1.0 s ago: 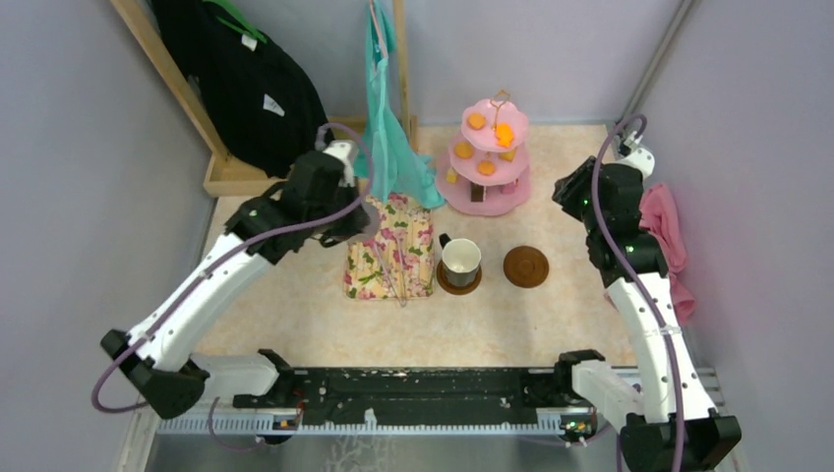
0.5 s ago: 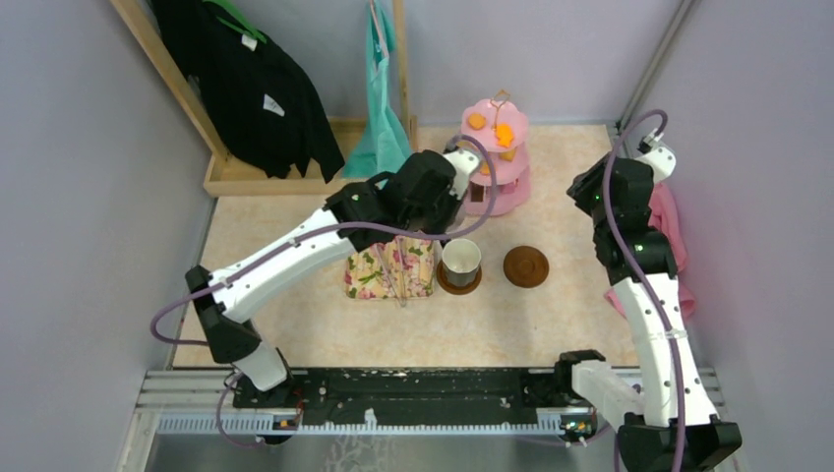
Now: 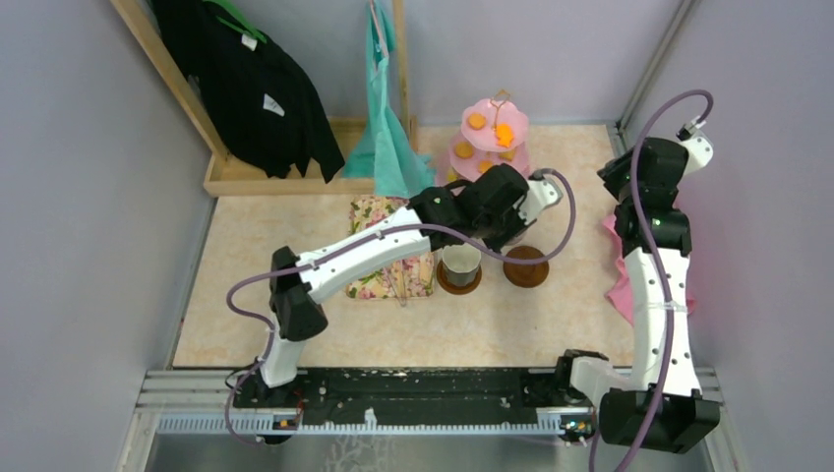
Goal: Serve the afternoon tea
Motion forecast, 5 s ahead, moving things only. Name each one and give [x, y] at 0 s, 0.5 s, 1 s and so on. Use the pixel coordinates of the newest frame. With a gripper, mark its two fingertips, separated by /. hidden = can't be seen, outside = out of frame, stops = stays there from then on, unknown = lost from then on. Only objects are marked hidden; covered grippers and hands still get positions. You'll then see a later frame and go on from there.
robot's left gripper: [511, 236]/[511, 236] [523, 259]/[523, 259] [531, 275]/[531, 275] [530, 271]/[530, 271] [530, 271]/[530, 271] [528, 272]/[528, 272] [528, 269]/[528, 274] [530, 263]/[530, 276] [532, 268]/[533, 271] [537, 268]/[537, 271] [539, 269]/[539, 272]
robot's right gripper: [612, 163]/[621, 173] [630, 153]/[638, 165] [628, 149]/[636, 160] stops

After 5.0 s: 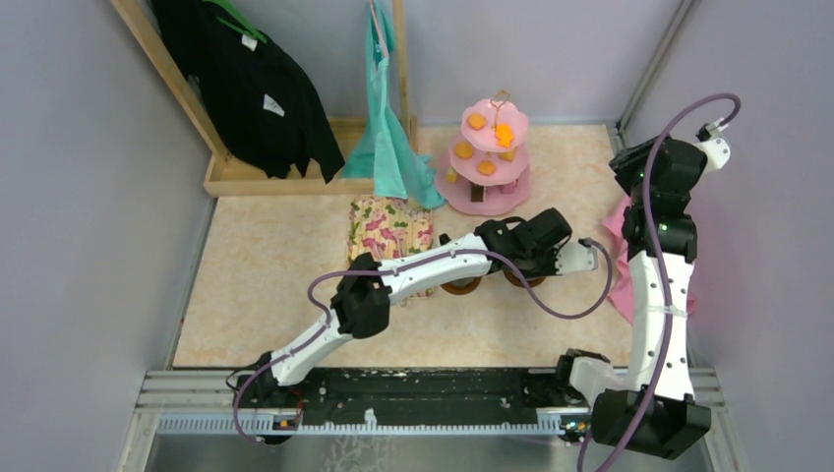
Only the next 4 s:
robot's left gripper: [539, 269]/[539, 272] [538, 257]/[540, 279] [527, 246]/[531, 274] [465, 184]/[490, 215] [317, 166]/[355, 162] [286, 198]/[316, 181] stops
robot's right gripper: [623, 151]/[631, 162] [623, 150]/[632, 161] [623, 151]/[631, 162] [619, 154]/[628, 164] [592, 167]/[602, 176] [589, 176]/[600, 184] [590, 183]/[603, 193] [589, 191]/[605, 204] [589, 191]/[605, 203]

